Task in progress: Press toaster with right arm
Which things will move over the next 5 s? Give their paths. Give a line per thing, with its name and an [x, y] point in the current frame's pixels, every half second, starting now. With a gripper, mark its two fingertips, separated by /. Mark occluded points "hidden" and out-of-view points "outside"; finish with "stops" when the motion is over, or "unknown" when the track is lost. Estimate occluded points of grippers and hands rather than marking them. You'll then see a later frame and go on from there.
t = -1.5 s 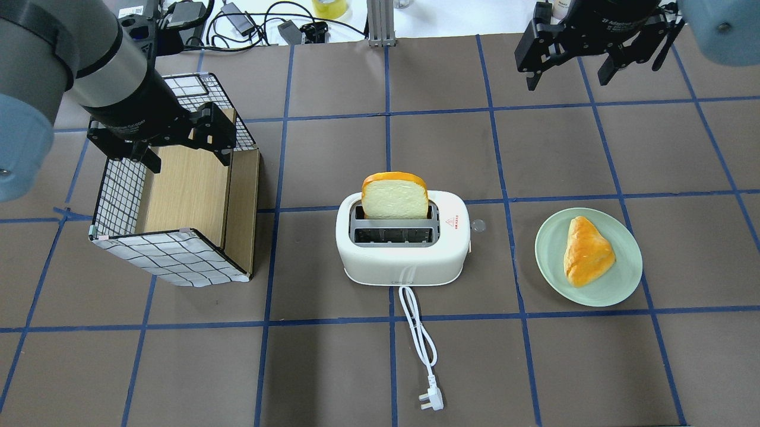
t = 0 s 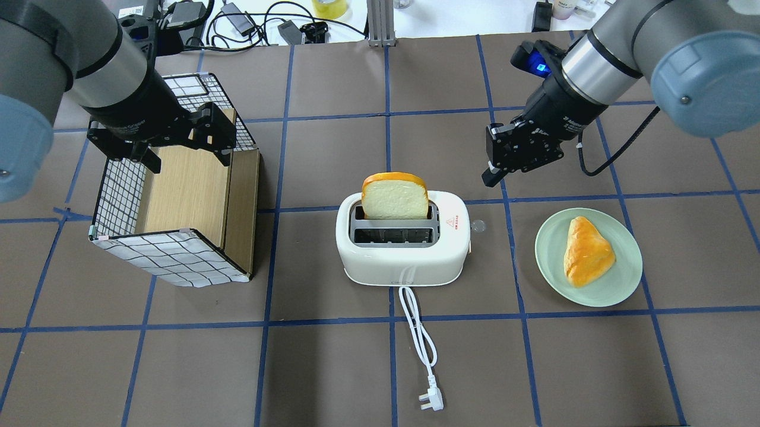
slice of bread: [394, 199] [394, 199] [394, 199] [394, 199] [394, 202] [394, 204] [396, 210] [397, 216] [397, 214] [394, 202] [394, 202]
robot's right gripper: [489, 183]/[489, 183] [479, 201]/[479, 201] [474, 217]/[474, 217] [473, 228]/[473, 228] [473, 228]/[473, 228] [473, 229]/[473, 229] [472, 232]/[472, 232] [472, 236]/[472, 236] [479, 230]/[479, 230] [515, 190]/[515, 190] [561, 136]/[561, 136]

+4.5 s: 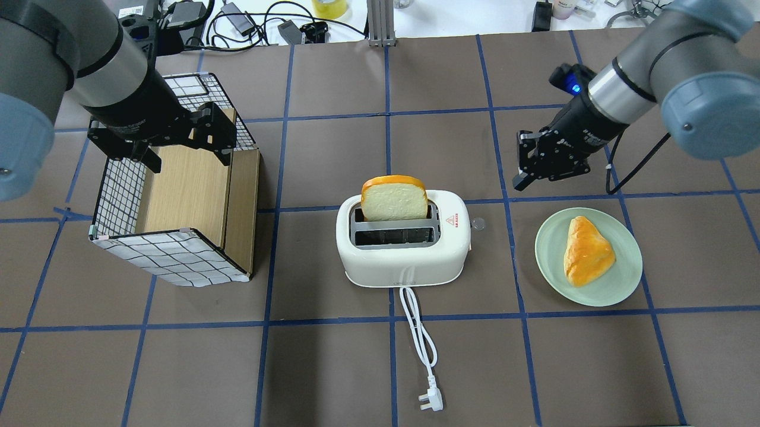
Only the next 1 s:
robot's right gripper: [517, 187]/[517, 187] [561, 135]/[561, 135] [557, 107]/[564, 107]

